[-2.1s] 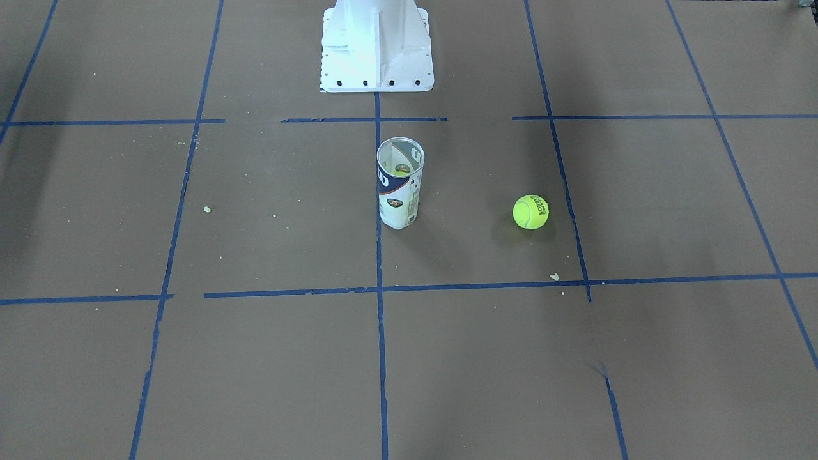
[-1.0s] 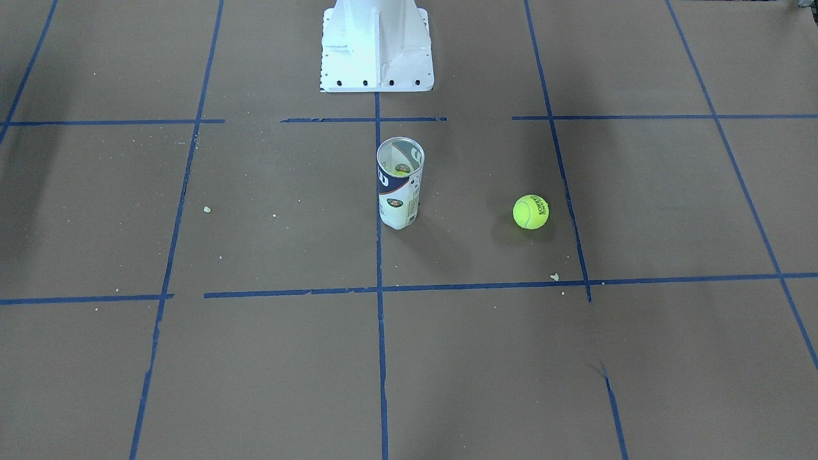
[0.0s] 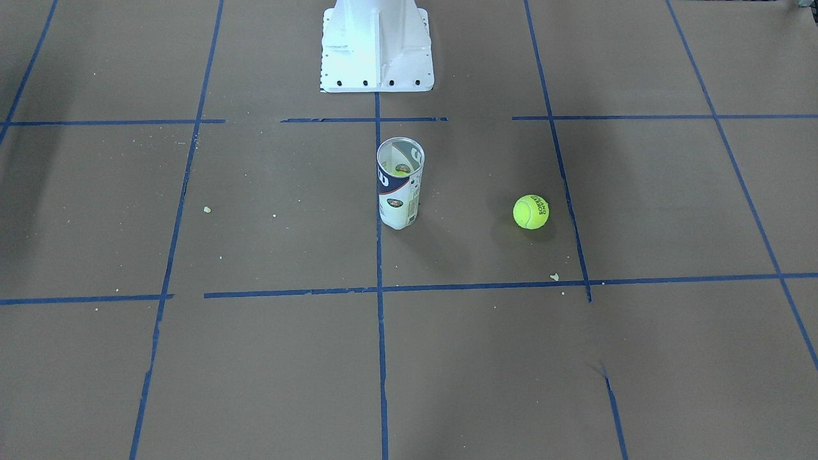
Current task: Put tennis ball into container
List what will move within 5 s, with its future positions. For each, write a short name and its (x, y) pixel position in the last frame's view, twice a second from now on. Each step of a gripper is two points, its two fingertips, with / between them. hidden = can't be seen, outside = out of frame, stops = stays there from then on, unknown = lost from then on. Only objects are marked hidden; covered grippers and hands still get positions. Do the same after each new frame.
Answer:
yellow tennis ball: (530, 212) (530, 212) (530, 212) (530, 212) (530, 212) (530, 212) (530, 212) (530, 213) (530, 209) (531, 193) (507, 177)
robot's left gripper: outside (750, 190)/(701, 183) (644, 205)/(597, 205) (587, 205)/(543, 208) (564, 211)/(523, 215) (554, 210)/(514, 215) (552, 211)/(512, 216) (548, 213)/(508, 217) (540, 215)/(512, 218) (540, 198)/(511, 201) (553, 167)/(520, 172)

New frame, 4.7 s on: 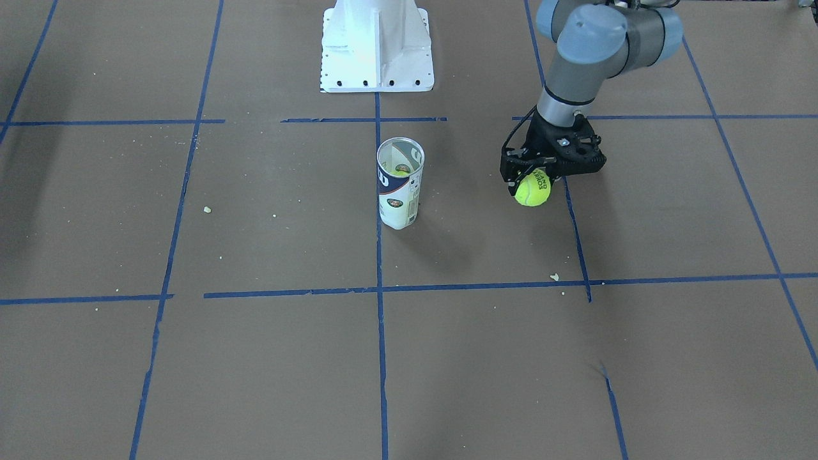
yellow tennis ball: (532, 188) (494, 172) (457, 157) (420, 141) (412, 149) (404, 158) (400, 165) stops
robot's left gripper: (547, 186)/(516, 189) (542, 158)/(507, 162) (486, 140)/(449, 146) (427, 142)/(390, 151) (418, 140)/(382, 149) (420, 139)/(380, 148) (426, 133)/(373, 145) (450, 132)/(397, 139) (588, 177)/(530, 176) (782, 202)/(719, 192) outside

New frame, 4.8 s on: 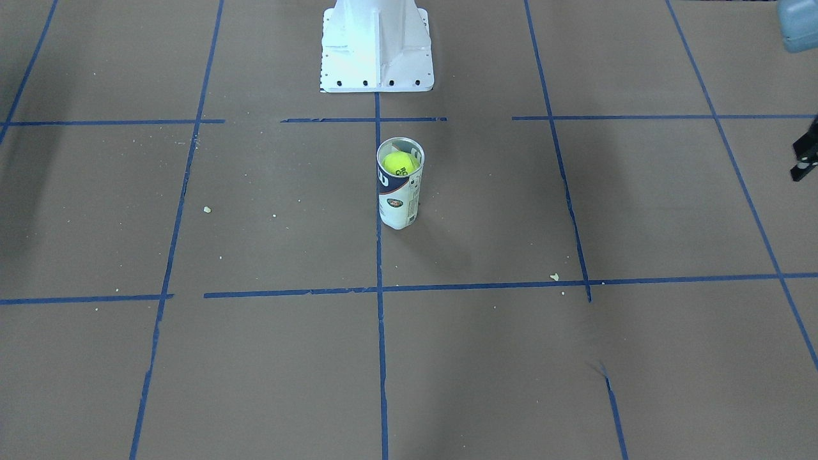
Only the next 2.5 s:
robot's left gripper: outside/(812, 172) outside outside stops

